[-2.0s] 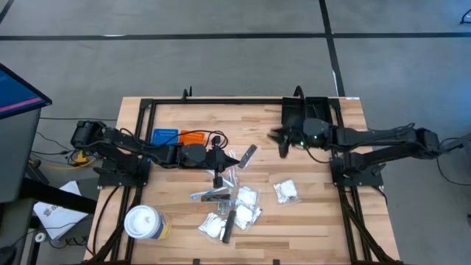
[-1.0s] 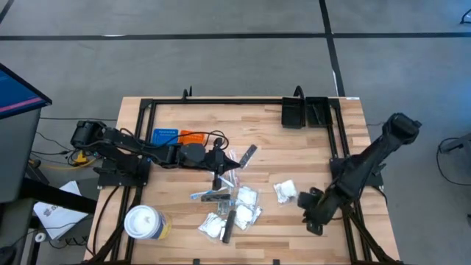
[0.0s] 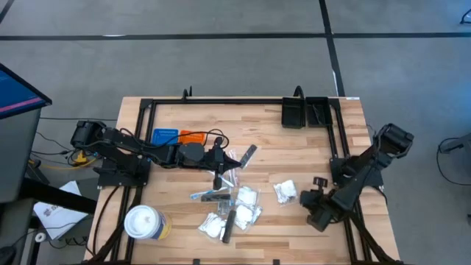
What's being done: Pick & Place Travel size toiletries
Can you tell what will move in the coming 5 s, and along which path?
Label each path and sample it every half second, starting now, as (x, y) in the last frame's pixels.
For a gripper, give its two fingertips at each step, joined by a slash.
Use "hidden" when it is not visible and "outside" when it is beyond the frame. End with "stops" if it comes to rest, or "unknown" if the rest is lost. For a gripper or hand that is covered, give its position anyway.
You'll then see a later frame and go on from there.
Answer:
clear bag of white floss picks: (286, 192) (285, 192) (280, 192) (276, 191) (276, 191) (276, 191) (276, 191) (276, 190) (275, 188) (274, 181) (270, 179)
robot's right gripper: (306, 199)/(306, 196) (300, 198)/(300, 195) (292, 199)/(293, 193) (280, 199)/(279, 193) (280, 212)/(279, 212) (269, 213)/(269, 212) (267, 212)/(267, 211) (281, 215)/(278, 205) (279, 203)/(275, 194) (283, 189)/(282, 181) (280, 184)/(280, 184)

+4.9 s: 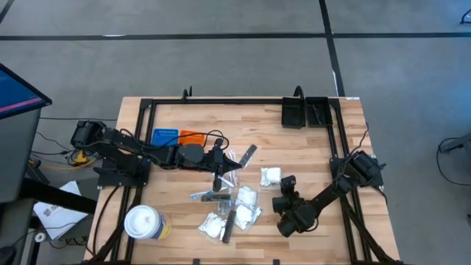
clear bag of white floss picks: (271, 178) (267, 184) (266, 181) (264, 174) (262, 173) (261, 173) stops
robot's left gripper: (242, 167)/(242, 167) (242, 169)/(242, 169) (241, 168)/(241, 175) (250, 171)/(249, 183) (253, 165)/(252, 178) (253, 171)/(252, 181) (253, 172)/(252, 177) (252, 177)/(252, 178) stops
robot's right gripper: (280, 184)/(280, 183) (274, 186)/(274, 186) (277, 178)/(277, 178) (274, 170)/(274, 170) (274, 169)/(274, 169) (271, 169)/(271, 169) (271, 169)/(271, 169) (271, 172)/(273, 169) (269, 179)/(275, 166) (259, 178)/(263, 164) (265, 183)/(264, 168)

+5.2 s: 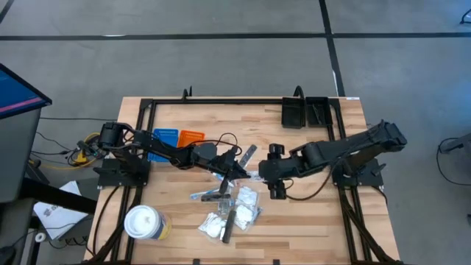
clear bag of white floss picks: (258, 175) (258, 175) (258, 175) (258, 176) (258, 176) (259, 172) (269, 153) (283, 115) (293, 98) (298, 103) (297, 102)
robot's left gripper: (251, 177)/(251, 177) (251, 177)/(250, 177) (250, 177)/(250, 177) (250, 177)/(250, 177) (250, 177)/(250, 178) (251, 176)/(251, 176) (250, 165)/(251, 170) (250, 170)/(250, 175) (249, 177)/(249, 182) stops
robot's right gripper: (263, 181)/(263, 166) (260, 175)/(261, 161) (261, 172)/(261, 164) (260, 177)/(260, 168) (259, 170)/(260, 165) (261, 167)/(261, 167) (274, 146)/(274, 146) (289, 108)/(289, 108) (295, 94)/(295, 94) (299, 99)/(299, 99) (293, 98)/(293, 98)

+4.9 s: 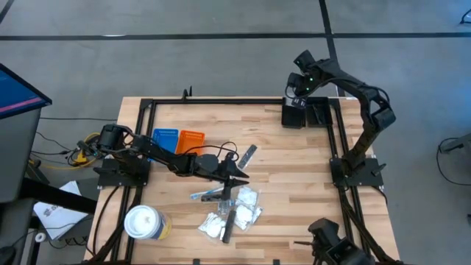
robot's left gripper: (249, 178)/(249, 183) (249, 178)/(249, 183) (249, 178)/(248, 183) (249, 178)/(248, 183) (249, 178)/(248, 183) (249, 178)/(248, 183) (249, 178)/(248, 183) (249, 178)/(248, 183) (249, 178)/(248, 183) (247, 183)/(247, 188) (246, 187)/(246, 192)
robot's right gripper: (296, 97)/(296, 97) (295, 97)/(295, 97) (294, 97)/(294, 97) (293, 99)/(293, 99) (293, 99)/(293, 98) (292, 99)/(293, 96) (290, 89)/(291, 86) (271, 90)/(271, 87) (254, 118)/(254, 116) (259, 164)/(257, 162) (275, 206)/(271, 204)

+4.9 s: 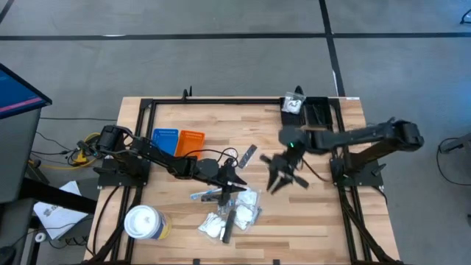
wrapped white toothbrush: (220, 177) (220, 177) (220, 177) (220, 177) (220, 177) (220, 177) (220, 177) (220, 177) (220, 177) (220, 170) (220, 163)
robot's left gripper: (246, 186)/(246, 191) (244, 199)/(243, 203) (243, 213)/(241, 218) (238, 211)/(237, 216) (223, 199)/(224, 204) (220, 184)/(221, 189) (219, 174)/(218, 179) (219, 173)/(218, 180) (221, 170)/(220, 177) stops
robot's right gripper: (271, 196)/(268, 193) (277, 235)/(273, 233) (255, 229)/(252, 226) (243, 212)/(242, 208) stops

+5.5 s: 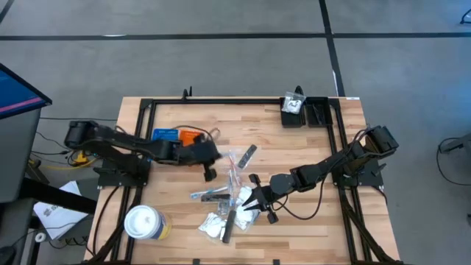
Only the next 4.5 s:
wrapped white toothbrush: (219, 155) (204, 148) (191, 142) (192, 145) stops
robot's left gripper: (222, 154)/(222, 155) (200, 139)/(200, 139) (190, 142)/(190, 142) (189, 145)/(191, 146) (187, 142)/(195, 146) (200, 143)/(206, 148) (208, 159)/(211, 165) (208, 177)/(210, 184) (219, 188)/(220, 196) (224, 193)/(225, 202)

